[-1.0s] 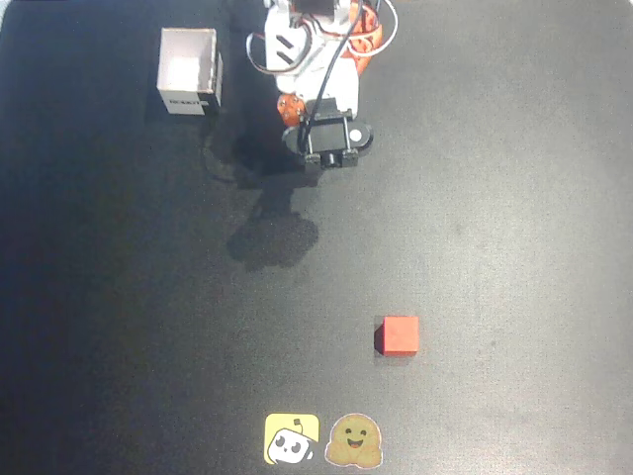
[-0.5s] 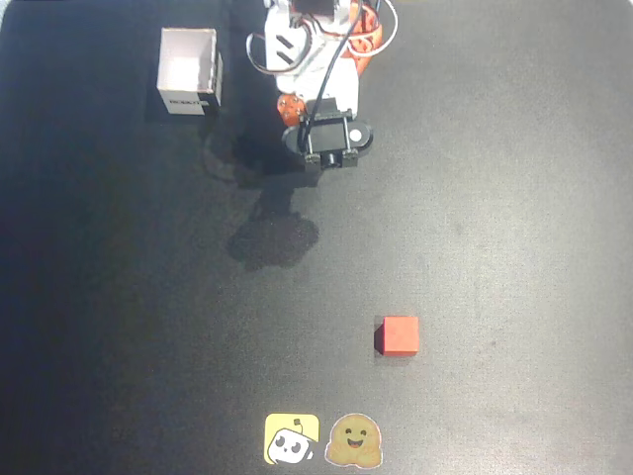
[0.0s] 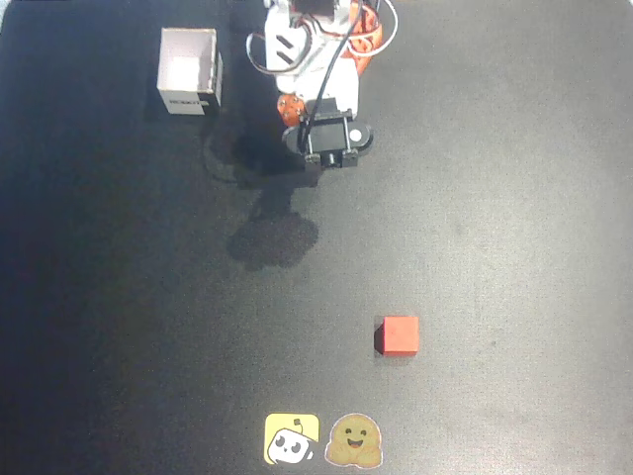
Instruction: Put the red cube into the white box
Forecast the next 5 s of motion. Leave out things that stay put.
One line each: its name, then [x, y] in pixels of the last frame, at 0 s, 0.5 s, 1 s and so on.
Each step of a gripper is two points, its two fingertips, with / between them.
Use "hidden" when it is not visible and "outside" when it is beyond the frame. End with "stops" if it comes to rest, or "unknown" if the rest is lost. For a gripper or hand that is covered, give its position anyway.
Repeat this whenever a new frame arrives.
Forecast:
red cube: [400, 335] [400, 335] [400, 335] [400, 335] [400, 335] [400, 335] [400, 336] [405, 340] [377, 334] [269, 249] [193, 133]
gripper: [310, 175]/[310, 174] [310, 175]/[310, 174] [310, 175]/[310, 174] [320, 168]/[319, 168] [374, 222]/[373, 214] [407, 305]/[406, 269] [419, 356]/[420, 321] [422, 368]/[423, 349] [403, 368]/[409, 350] [229, 269]/[248, 260] [148, 120]/[170, 120]

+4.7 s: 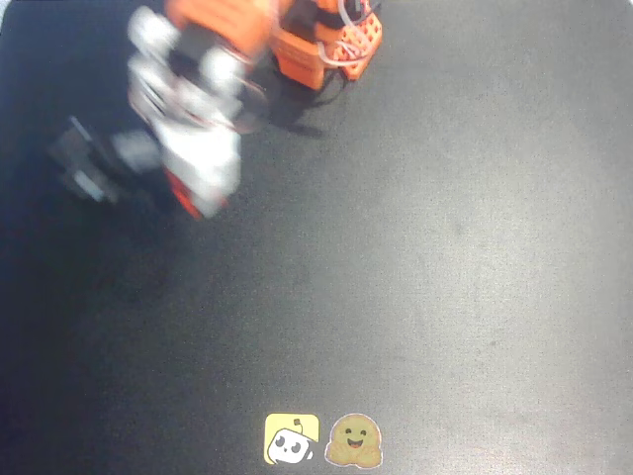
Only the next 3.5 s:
red cube: [207, 194] [183, 92] [175, 43] [184, 51] [193, 65] stops
gripper: [165, 194]/[187, 190] [151, 91]/[172, 91] [146, 53]/[167, 55] [153, 51]/[183, 51] [148, 48]/[151, 48] [152, 174]/[152, 174] [276, 205]/[276, 205] [297, 201]/[297, 201]

